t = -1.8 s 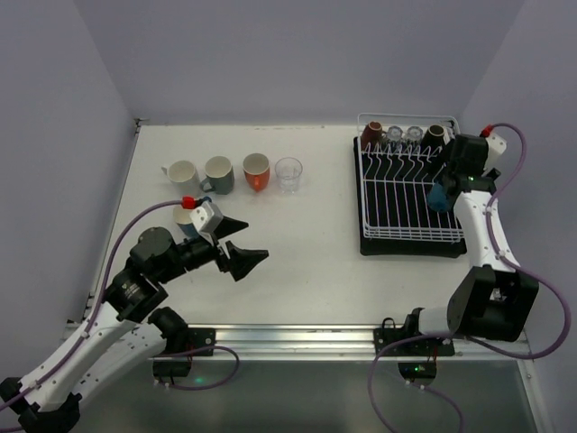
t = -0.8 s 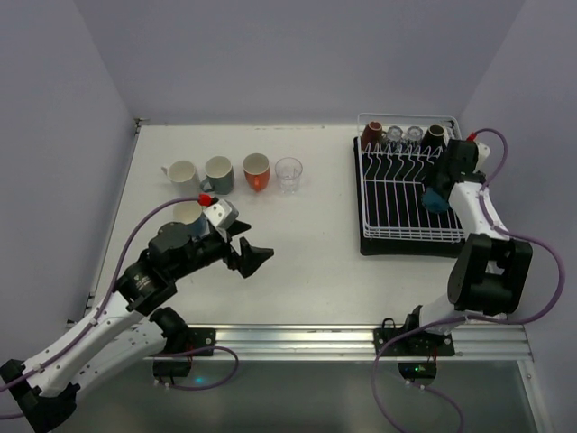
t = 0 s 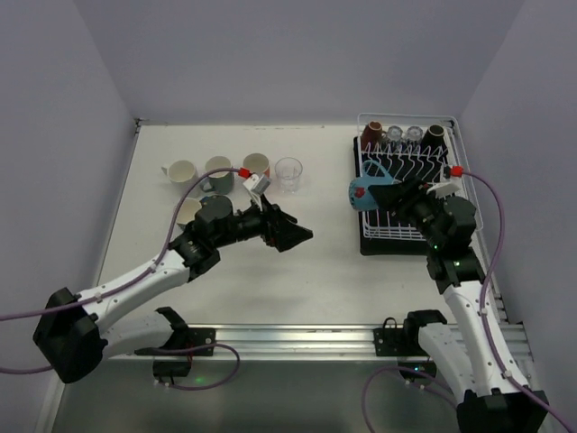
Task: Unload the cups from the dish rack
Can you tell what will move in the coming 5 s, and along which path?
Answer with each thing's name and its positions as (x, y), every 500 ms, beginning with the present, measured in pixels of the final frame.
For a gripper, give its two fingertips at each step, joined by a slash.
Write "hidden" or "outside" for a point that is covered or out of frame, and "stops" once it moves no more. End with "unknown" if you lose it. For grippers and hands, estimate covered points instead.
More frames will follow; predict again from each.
light blue mug: (370, 190) (333, 208) (311, 213) hidden (228, 223) (225, 221) (225, 221) hidden hidden hidden hidden
robot's left gripper: (298, 222)/(312, 234) (321, 220)/(329, 228) (320, 220)/(322, 221) (264, 225)/(268, 225) (242, 220)/(246, 221) (236, 219)/(245, 221) (231, 189)/(261, 195) (237, 200)/(262, 216) (244, 209)/(267, 227) stops
robot's right gripper: (372, 186)/(386, 194) (333, 215)/(339, 220) (322, 214)/(326, 220) (330, 223)/(344, 229) (335, 227)/(350, 232) (337, 231)/(354, 235) (350, 205)/(358, 207) (380, 149)/(386, 151) (370, 112)/(386, 117) (365, 119)/(383, 124) (367, 125)/(384, 130)

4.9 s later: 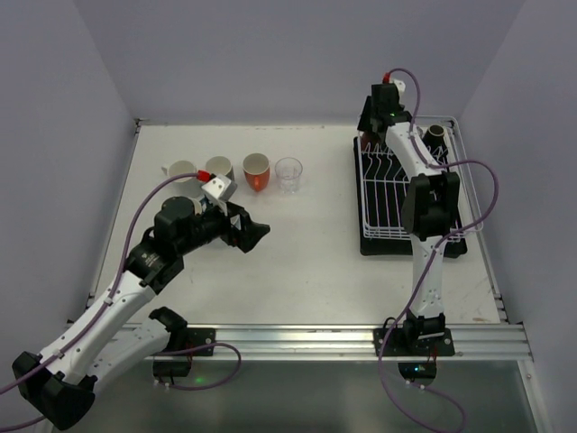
reddish-brown mug: (371, 135) (372, 134) (354, 148) (332, 178) (315, 198) (293, 202) hidden (266, 218) stops
robot's left gripper: (246, 210)/(269, 228) (249, 211)/(272, 228) (266, 204)/(284, 220) (294, 204)/(307, 217) (312, 213)/(317, 219) (300, 209)/(301, 209) (281, 222)/(281, 223) (270, 223)/(278, 227) (263, 211)/(284, 220) (247, 199)/(273, 214) (248, 212)/(273, 230)
robot's right gripper: (367, 125)/(384, 130) (370, 121)/(387, 125) (380, 102)/(397, 108) (333, 182)/(341, 185) (321, 193)/(324, 196) (313, 206)/(321, 213) (327, 226)/(343, 228) (335, 231)/(355, 234) (354, 190)/(378, 195) (392, 135)/(408, 141) (383, 126)/(403, 132)

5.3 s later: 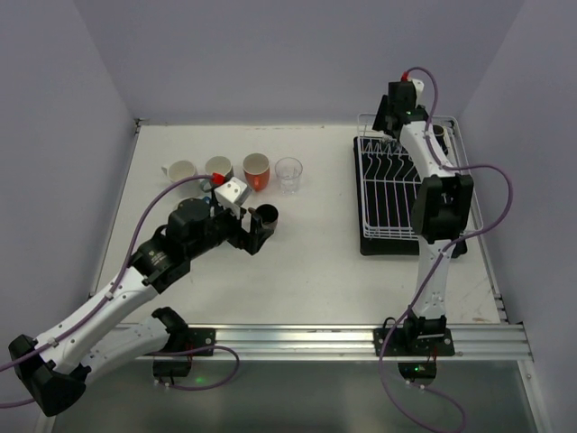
small clear glass: (393, 137) (394, 136) (387, 141) (340, 195) (324, 215) (317, 213) (314, 206) hidden hidden (300, 218) (300, 218)
robot's left gripper: (249, 212)/(273, 230) (249, 211)/(273, 229) (252, 210)/(275, 227) (287, 210)/(299, 221) (315, 221)/(319, 226) (319, 219)/(320, 220) (317, 213)/(318, 213) (311, 225)/(311, 225) (301, 217)/(318, 226) (290, 175)/(321, 189) (243, 210)/(271, 231)
robot's right gripper: (384, 126)/(405, 132) (387, 129)/(400, 133) (397, 117)/(411, 122) (346, 196)/(354, 200) (330, 213)/(333, 215) (324, 216)/(329, 221) (346, 213)/(364, 219) (365, 216)/(386, 223) (370, 213)/(393, 219) (396, 181)/(412, 188) (411, 136)/(426, 144)

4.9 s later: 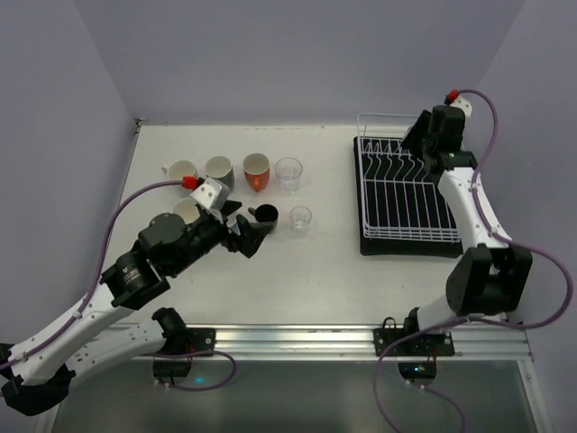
small clear glass: (412, 137) (412, 137) (412, 137) (411, 138) (389, 146) (356, 182) (329, 224) (319, 223) hidden hidden hidden
robot's left gripper: (245, 205)/(273, 225) (242, 217)/(269, 238) (238, 214)/(266, 233) (237, 212)/(265, 230) (243, 214)/(269, 233) (279, 215)/(296, 232) (317, 230)/(327, 243) (325, 225)/(326, 226) (318, 200)/(320, 201) (306, 218)/(307, 219) (308, 214)/(310, 215)
robot's right gripper: (409, 139)/(423, 146) (407, 122)/(426, 129) (406, 124)/(423, 129) (407, 128)/(421, 132) (408, 105)/(423, 110) (347, 191)/(354, 194) (335, 220)/(338, 221) (327, 222)/(329, 224) (347, 223)/(363, 223) (361, 225)/(383, 229) (361, 226)/(382, 230)

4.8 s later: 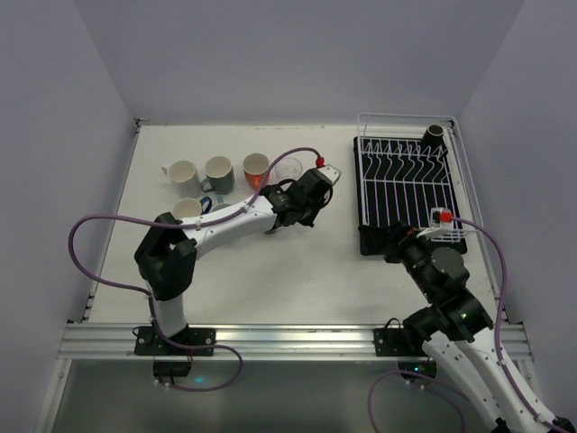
black mug with brown interior: (433, 138) (433, 138) (433, 138) (433, 138) hidden (433, 138) (433, 138) (431, 138) (428, 134) (420, 116) (385, 151)
robot's left gripper: (308, 214)/(309, 215) (308, 217)/(310, 218) (302, 207)/(316, 216) (278, 168)/(311, 184) (237, 219)/(267, 237) (244, 220)/(272, 239) (243, 217)/(270, 235) (242, 217)/(270, 234) (242, 217)/(270, 234) (244, 218)/(271, 235) (272, 210)/(294, 226)
robot's right gripper: (361, 226)/(382, 230) (360, 227)/(381, 232) (360, 227)/(381, 231) (365, 208)/(386, 214) (409, 138)/(430, 150) (431, 112)/(450, 119) (425, 121)/(446, 127) (426, 128)/(442, 132) (422, 128)/(438, 131) (423, 98)/(440, 104) (388, 137)/(400, 144)

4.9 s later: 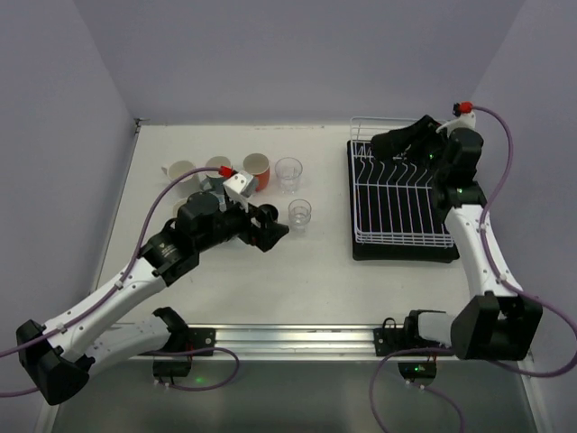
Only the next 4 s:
black mug with brown interior: (389, 144) (353, 191) (325, 204) (296, 213) (280, 229) (264, 246) (252, 257) stops
robot's left gripper: (264, 212)/(288, 229) (318, 205)/(331, 216) (339, 206)/(340, 207) (296, 218)/(299, 219) (264, 254)/(268, 256) (262, 267)/(265, 269) (257, 265)/(268, 273) (259, 209)/(290, 225) (196, 176)/(233, 189)
robot's right gripper: (392, 132)/(405, 140) (360, 184)/(364, 187) (338, 196)/(339, 199) (332, 213)/(341, 215) (341, 223)/(357, 224) (345, 224)/(364, 225) (350, 223)/(369, 223) (375, 214)/(396, 212) (438, 224)/(463, 222)

